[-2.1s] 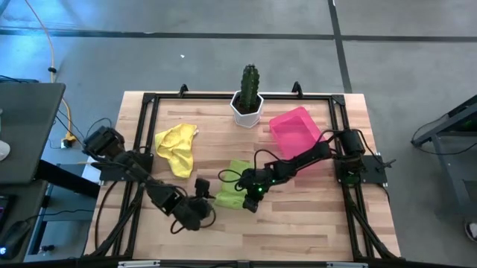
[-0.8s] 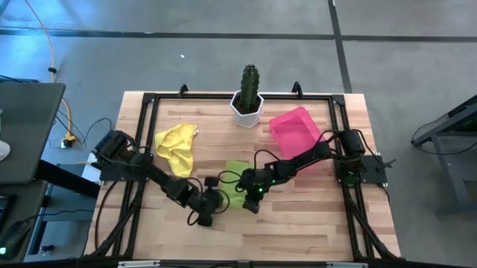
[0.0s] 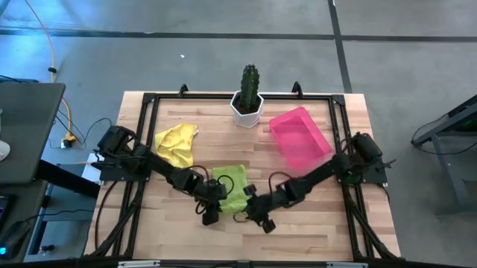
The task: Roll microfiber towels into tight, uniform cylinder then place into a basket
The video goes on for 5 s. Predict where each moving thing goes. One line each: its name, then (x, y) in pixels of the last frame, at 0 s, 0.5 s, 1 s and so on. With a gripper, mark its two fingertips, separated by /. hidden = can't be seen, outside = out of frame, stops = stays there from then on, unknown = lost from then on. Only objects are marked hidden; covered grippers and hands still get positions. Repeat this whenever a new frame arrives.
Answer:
robot's left gripper: (219, 211)/(219, 211) (220, 210)/(221, 210) (221, 210)/(221, 210) (221, 210)/(221, 210) (221, 209)/(221, 210) (221, 209)/(221, 210) (222, 213)/(222, 213) (222, 211)/(222, 214) (215, 200)/(213, 207) (215, 207)/(213, 214) (219, 200)/(218, 208)
robot's right gripper: (244, 217)/(242, 212) (245, 214)/(243, 209) (243, 212)/(241, 207) (244, 216)/(241, 207) (243, 216)/(240, 206) (244, 211)/(241, 202) (245, 207)/(243, 200) (245, 204)/(245, 204) (243, 213)/(243, 213) stops

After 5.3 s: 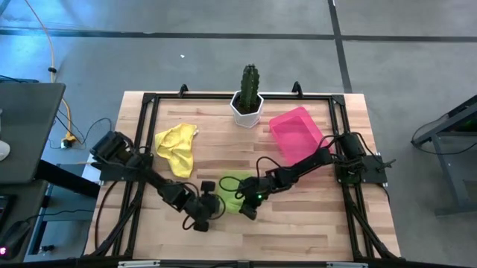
green microfiber towel: (233, 192) (230, 199) (230, 198) (231, 198) (232, 197) (234, 196) (235, 197) (234, 200) (234, 202) (233, 203) (231, 206)
robot's left gripper: (217, 209)/(216, 213) (215, 217)/(215, 218) (218, 215)/(218, 216) (219, 215)/(219, 216) (220, 217)/(220, 218) (223, 211)/(222, 216) (211, 212)/(210, 218) (216, 217)/(214, 223) (220, 215)/(218, 220) (221, 209)/(218, 216) (214, 220)/(214, 227)
robot's right gripper: (240, 212)/(240, 211) (243, 222)/(241, 217) (243, 220)/(241, 215) (245, 219)/(242, 210) (245, 212)/(244, 206) (246, 211)/(246, 211) (244, 220)/(244, 220) (243, 218)/(243, 218) (243, 219)/(243, 219) stops

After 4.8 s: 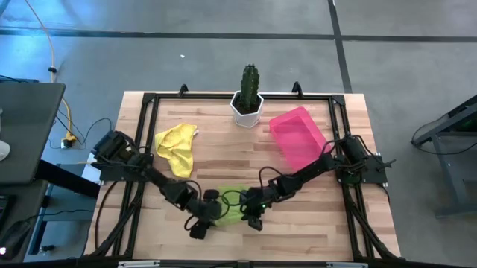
robot's right gripper: (242, 220)/(243, 219) (244, 226)/(242, 221) (246, 231)/(244, 224) (243, 232)/(239, 223) (241, 226)/(238, 217) (242, 224)/(239, 215) (243, 218)/(240, 210) (243, 212)/(243, 210) (247, 221)/(247, 221) (243, 222)/(243, 222) (243, 222)/(243, 222)

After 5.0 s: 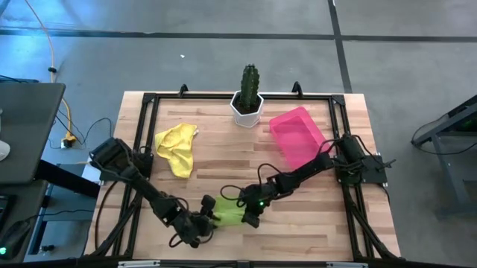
robot's right gripper: (243, 222)/(243, 222) (244, 225)/(244, 222) (247, 230)/(245, 224) (249, 238)/(246, 231) (247, 233)/(244, 223) (245, 223)/(242, 214) (245, 221)/(244, 213) (248, 217)/(248, 216) (245, 225)/(245, 225) (243, 222)/(243, 221) (242, 222)/(242, 221)

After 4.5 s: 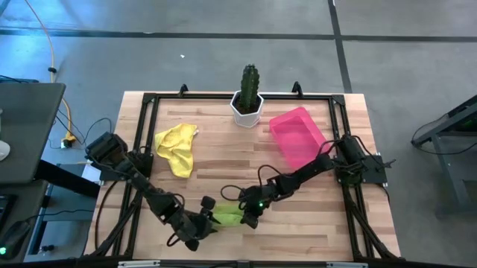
robot's left gripper: (221, 224)/(218, 231) (222, 217)/(219, 226) (220, 218)/(220, 227) (222, 216)/(224, 224) (223, 216)/(224, 225) (225, 219)/(226, 227) (226, 221)/(226, 230) (224, 216)/(221, 226) (226, 211)/(224, 220) (226, 211)/(225, 219) (225, 210)/(225, 215)
robot's right gripper: (243, 222)/(243, 221) (242, 222)/(242, 221) (245, 227)/(241, 220) (245, 231)/(242, 224) (242, 221)/(240, 213) (247, 221)/(243, 209) (247, 213)/(247, 212) (248, 217)/(248, 217) (246, 213)/(246, 213) (245, 214)/(246, 212) (242, 214)/(239, 206)

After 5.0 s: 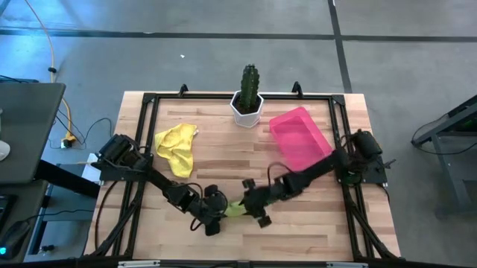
green microfiber towel: (234, 209) (235, 206) (236, 204) (236, 203) (245, 187) (280, 143) (292, 128) (295, 130) stops
robot's left gripper: (225, 210)/(225, 215) (226, 209)/(228, 214) (227, 212)/(228, 218) (227, 211)/(227, 219) (217, 203)/(218, 210) (218, 201)/(219, 209) (218, 199)/(219, 207) (217, 199)/(218, 207) (217, 199)/(218, 207) (217, 197)/(218, 205) (201, 167)/(203, 174)
robot's right gripper: (242, 214)/(239, 206) (241, 215)/(239, 208) (238, 209)/(237, 201) (240, 206)/(240, 206) (250, 186)/(250, 186) (285, 138)/(285, 138) (299, 124)/(299, 124) (300, 128)/(300, 128) (295, 134)/(298, 132) (286, 134)/(293, 128) (288, 136)/(293, 129)

